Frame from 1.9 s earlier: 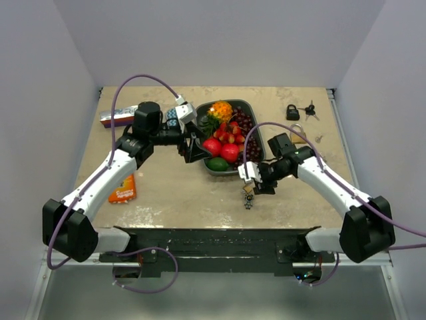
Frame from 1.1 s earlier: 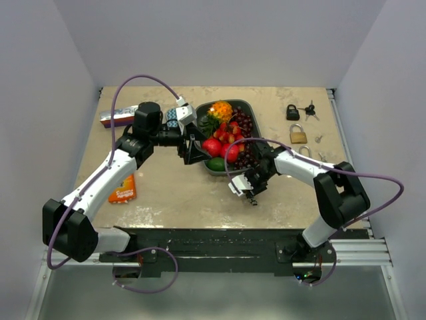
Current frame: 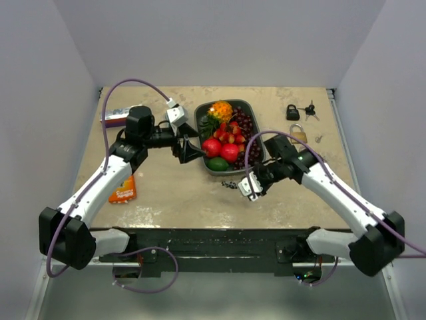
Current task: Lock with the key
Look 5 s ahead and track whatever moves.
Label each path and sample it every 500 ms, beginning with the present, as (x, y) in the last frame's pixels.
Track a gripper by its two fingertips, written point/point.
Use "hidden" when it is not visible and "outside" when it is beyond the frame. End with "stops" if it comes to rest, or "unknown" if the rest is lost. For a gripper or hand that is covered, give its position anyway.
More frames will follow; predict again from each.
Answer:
small brass padlock: hidden (242, 187) (247, 206) (247, 209) (243, 208) (240, 207) (234, 200) (223, 183) (220, 173) hidden hidden
key with figurine keychain: (230, 185) (227, 189) (232, 212) (234, 217) (240, 217) (240, 215) (226, 212) (224, 194) (221, 179) (223, 178) (228, 175)
robot's left gripper: (199, 135)/(206, 153) (219, 157)/(216, 179) (239, 171)/(226, 190) (241, 187)/(228, 200) (243, 193)/(230, 204) (240, 198)/(236, 202) (236, 197)/(236, 197) (215, 177)/(215, 177) (212, 168)/(212, 168) (214, 166)/(214, 166) (215, 166)/(215, 166)
robot's right gripper: (245, 186)/(242, 180) (240, 187)/(237, 182) (245, 209)/(240, 204) (246, 214)/(241, 208) (241, 212)/(236, 207) (237, 211)/(232, 205) (240, 212)/(226, 196) (240, 189)/(236, 163) (226, 186)/(230, 166) (218, 172)/(222, 159) (220, 165)/(220, 163)

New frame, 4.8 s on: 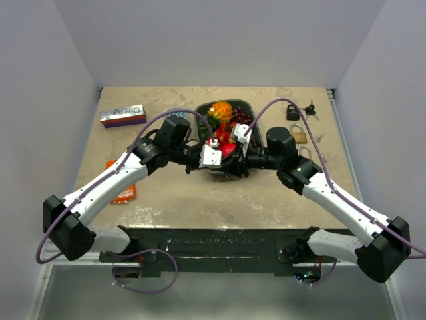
small brass padlock: hidden (227, 190) (230, 206) hidden hidden hidden (230, 181) (230, 180) (232, 178) (234, 175) (236, 174)
key with figurine keychain: (228, 175) hidden (238, 171) (253, 176) (256, 177) (258, 177) (255, 185) (271, 168) (302, 175) (321, 190) (321, 185)
robot's left gripper: (215, 167)/(215, 167) (213, 154)/(213, 171) (204, 166)/(204, 184) (227, 197)/(223, 213) (228, 202)/(223, 217) (226, 204)/(224, 210) (223, 181)/(224, 187) (224, 179)/(224, 185) (225, 176)/(226, 183) (228, 173)/(229, 180) (230, 170)/(230, 177)
robot's right gripper: (219, 167)/(220, 163) (222, 162)/(223, 159) (233, 159)/(234, 156) (249, 166)/(251, 164) (253, 167)/(255, 166) (253, 170)/(255, 168) (249, 178)/(251, 177) (266, 167)/(268, 167) (305, 159)/(308, 159) (319, 183)/(322, 182) (299, 163)/(311, 158)

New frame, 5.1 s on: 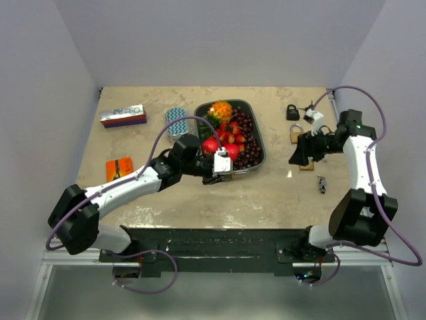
small brass padlock: (236, 174) (240, 177) (240, 177) (239, 175) (237, 173) (236, 169) (236, 167) (238, 167) (240, 167) stops
robot's left gripper: (231, 172)/(231, 179) (235, 175)/(235, 183) (235, 175)/(235, 183) (235, 173)/(235, 180) (232, 169)/(232, 177) (231, 165)/(231, 173) (229, 163)/(230, 171) (232, 164)/(233, 171) (232, 162)/(233, 170) stops
robot's right gripper: (289, 161)/(300, 155) (253, 172)/(258, 159) (246, 182)/(249, 169) (246, 178)/(246, 178) (242, 175)/(242, 175) (239, 172)/(239, 172) (237, 170)/(237, 170) (242, 171)/(242, 171) (242, 170)/(242, 170) stops

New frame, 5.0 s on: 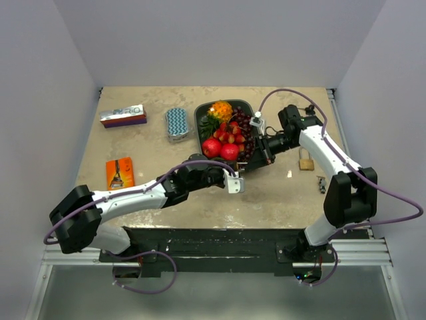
small brass padlock: (242, 166) (239, 162) (236, 163) hidden hidden (229, 169) (245, 167) (279, 178) (309, 198) (309, 190) (308, 188)
robot's left gripper: (235, 162)/(236, 169) (234, 158)/(235, 165) (230, 159)/(231, 166) (227, 160)/(229, 167) (222, 163)/(224, 169) (209, 149)/(214, 170) (216, 164)/(217, 187) (218, 165)/(218, 188) (219, 167)/(219, 190) (217, 169)/(217, 191) (204, 149)/(211, 172)
robot's right gripper: (245, 169)/(245, 169) (241, 165)/(241, 165) (235, 166)/(235, 166) (230, 167)/(231, 167) (222, 170)/(222, 170) (233, 174)/(233, 174) (246, 174)/(246, 174) (297, 182)/(297, 182) (315, 198)/(315, 197) (313, 186)/(311, 178) (303, 171)/(303, 153)

